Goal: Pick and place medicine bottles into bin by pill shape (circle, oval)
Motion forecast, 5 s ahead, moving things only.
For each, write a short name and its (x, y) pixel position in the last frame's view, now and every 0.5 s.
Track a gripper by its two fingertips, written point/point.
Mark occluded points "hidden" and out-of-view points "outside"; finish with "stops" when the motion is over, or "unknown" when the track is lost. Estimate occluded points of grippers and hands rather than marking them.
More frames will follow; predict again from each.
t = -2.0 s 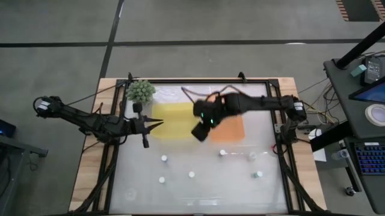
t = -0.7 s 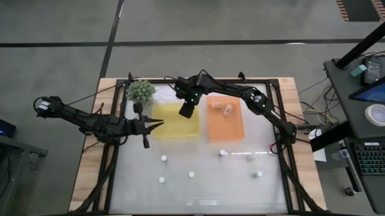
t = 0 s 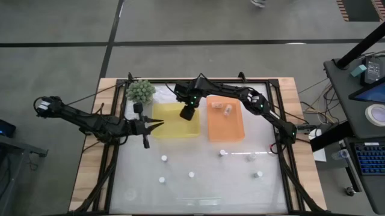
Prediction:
robot's left gripper: (163, 121)/(163, 122) (163, 121)/(163, 122) (163, 121)/(163, 122) (163, 121)/(163, 122) (164, 121)/(164, 122) (167, 121)/(167, 122) (174, 126)/(175, 127) (179, 129)/(179, 130) stops
robot's right gripper: (188, 111)/(190, 108) (188, 112)/(190, 106) (190, 109)/(193, 104) (191, 118)/(192, 113) (202, 136)/(203, 131) (209, 145)/(209, 142) (213, 144)/(213, 142) (215, 147)/(214, 142) (225, 157)/(224, 147) (222, 159)/(220, 150) (221, 157)/(220, 152)

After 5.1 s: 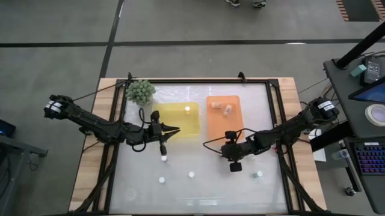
white-capped bottle of dark pills: (222, 154) (220, 137) (219, 119) (219, 112) stops
robot's left gripper: (179, 129)/(180, 129) (179, 128)/(180, 129) (179, 127)/(180, 128) (179, 127)/(180, 128) (179, 127)/(180, 128) (179, 127)/(180, 128) (179, 127)/(180, 128) (180, 126)/(180, 127) (186, 130)/(187, 131) (201, 145)/(202, 145) (199, 174)/(200, 175)
robot's right gripper: (221, 156)/(220, 152) (219, 151)/(218, 146) (216, 119)/(217, 115) (218, 109)/(219, 106) (215, 111)/(217, 107) (215, 112)/(217, 106) (217, 109)/(220, 103) (222, 125)/(223, 118) (230, 130)/(229, 123) (240, 130)/(240, 125) (244, 130)/(244, 128)

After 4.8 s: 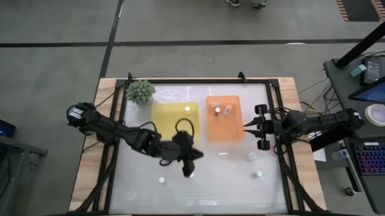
robot's left gripper: (203, 155)/(204, 156) (182, 201)/(182, 201) (159, 183)/(159, 183) (162, 182)/(165, 184) (159, 178)/(166, 182) (160, 178)/(166, 182) (159, 179)/(165, 184) (163, 182)/(165, 184) (175, 187)/(177, 190) (184, 151)/(186, 154) (181, 116)/(183, 120)

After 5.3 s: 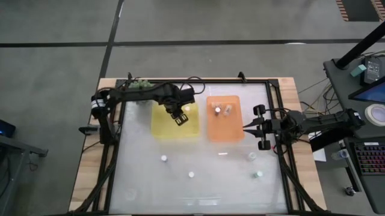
robot's left gripper: (176, 111)/(177, 114) (172, 109)/(174, 112) (169, 109)/(171, 111) (165, 109)/(167, 111) (166, 107)/(169, 109) (165, 110)/(168, 112) (164, 110)/(168, 113) (163, 109)/(167, 112) (165, 107)/(169, 110) (184, 126)/(185, 133) (193, 148)/(192, 155)

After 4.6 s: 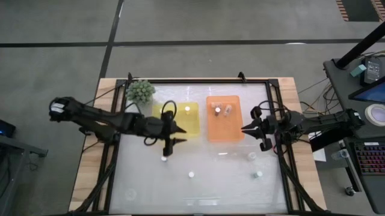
robot's left gripper: (187, 132)/(187, 138) (194, 149)/(192, 156) (193, 149)/(191, 156) (187, 145)/(185, 152) (185, 144)/(184, 151) (185, 144)/(184, 151) (185, 144)/(184, 151) (185, 144)/(184, 151) (178, 138)/(177, 145) (169, 129)/(169, 137) (169, 129)/(169, 136)
robot's right gripper: (242, 131)/(241, 129) (244, 135)/(243, 134) (237, 153)/(236, 152) (240, 171)/(240, 170) (261, 176)/(262, 175) (259, 178)/(265, 172) (257, 180)/(263, 173) (258, 178)/(262, 175) (258, 183)/(261, 180) (231, 172)/(234, 169) (203, 149)/(205, 145)

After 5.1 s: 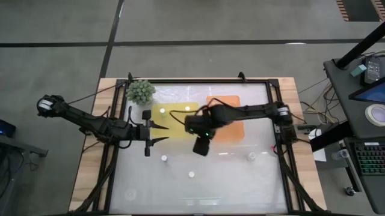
robot's right gripper: (200, 143)/(202, 139) (190, 121)/(191, 117) (191, 119)/(192, 115) (191, 122)/(192, 118) (189, 122)/(191, 116) (193, 123)/(195, 116) (193, 138)/(194, 131) (193, 156)/(193, 148) (195, 165)/(195, 157) (199, 169)/(199, 162) (201, 168)/(200, 162)

